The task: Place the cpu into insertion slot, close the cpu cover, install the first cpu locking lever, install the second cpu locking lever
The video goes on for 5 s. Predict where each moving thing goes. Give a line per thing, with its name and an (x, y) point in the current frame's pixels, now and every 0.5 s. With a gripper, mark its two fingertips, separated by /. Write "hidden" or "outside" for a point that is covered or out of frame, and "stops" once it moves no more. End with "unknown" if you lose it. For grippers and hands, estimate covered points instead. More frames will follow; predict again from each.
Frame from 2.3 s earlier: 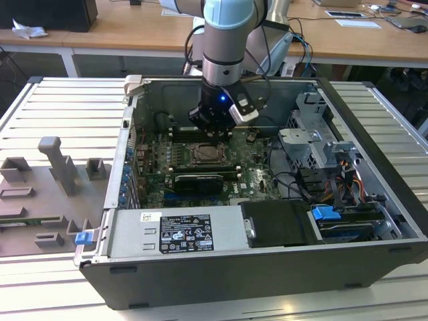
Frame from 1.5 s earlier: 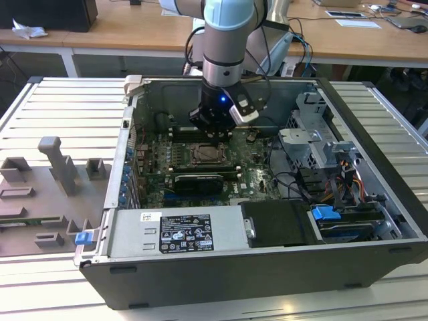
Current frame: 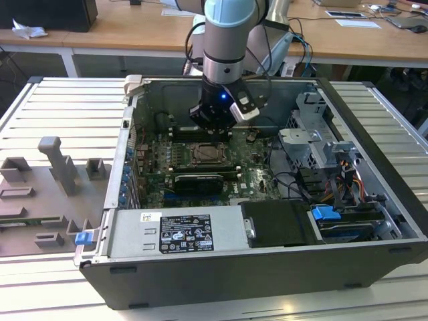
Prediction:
gripper: (215, 140)/(215, 140) (215, 140)/(215, 140) (216, 143)/(216, 143) (216, 144)/(216, 144) (216, 143)/(216, 143) (218, 131)/(217, 131) (218, 132)/(217, 132) (218, 134)/(218, 134) (218, 137)/(218, 137) (219, 140)/(218, 140) (219, 144)/(219, 144)

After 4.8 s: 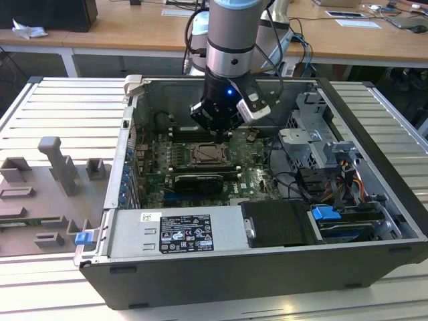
gripper: (219, 143)/(218, 143) (219, 145)/(218, 145) (219, 145)/(218, 145) (219, 145)/(218, 145) (219, 146)/(218, 146) (219, 147)/(219, 147) (219, 150)/(219, 150) (217, 154)/(217, 154) stops

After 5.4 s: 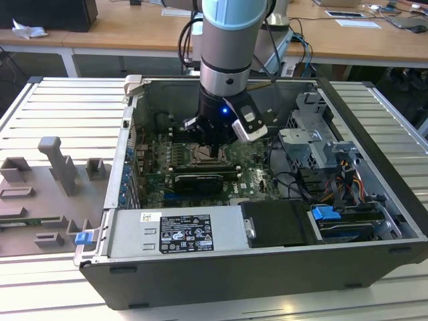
gripper: (215, 156)/(214, 156) (213, 156)/(212, 156) (211, 156)/(211, 156) (207, 157)/(206, 157) (203, 159)/(203, 159) (203, 160)/(202, 160) (201, 163)/(201, 163) (200, 164)/(199, 164) (197, 164)/(197, 164) (194, 164)/(194, 164) (192, 163)/(192, 163)

